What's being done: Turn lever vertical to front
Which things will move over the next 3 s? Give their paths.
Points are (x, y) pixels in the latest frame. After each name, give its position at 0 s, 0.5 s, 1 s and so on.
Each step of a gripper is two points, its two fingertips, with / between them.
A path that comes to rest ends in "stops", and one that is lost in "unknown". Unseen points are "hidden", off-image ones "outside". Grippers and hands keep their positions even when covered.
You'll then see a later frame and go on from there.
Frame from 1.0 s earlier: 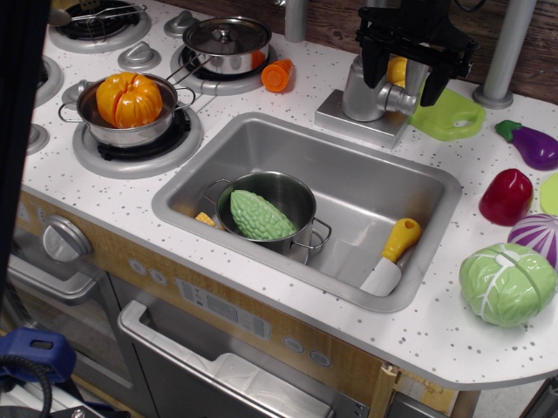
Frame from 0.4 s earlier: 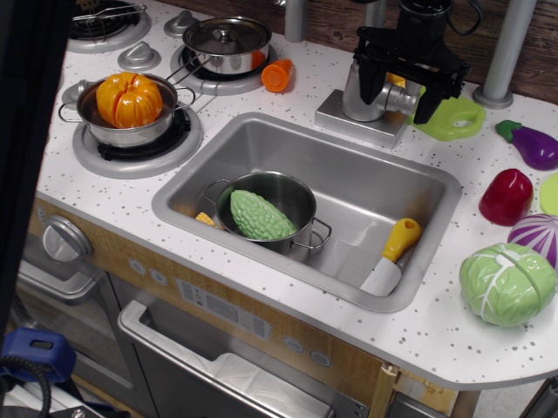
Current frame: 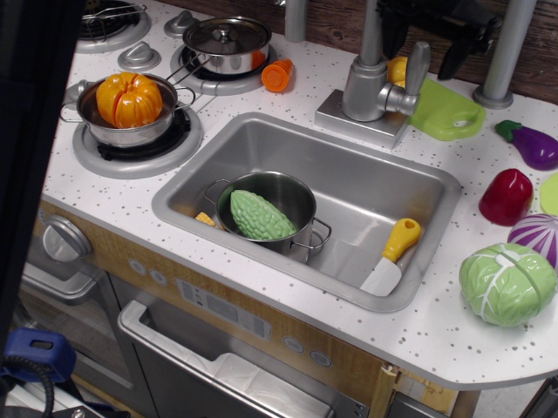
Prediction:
gray faucet lever: (412, 80) (412, 80) (412, 80) (407, 90) (402, 104) (400, 109) (399, 112)
black robot gripper: (389, 57)/(443, 78) (401, 57)/(454, 77) (405, 57)/(444, 73) (396, 76)/(427, 88) (386, 104)/(416, 115) (384, 113)/(413, 122) (382, 120)/(412, 127)

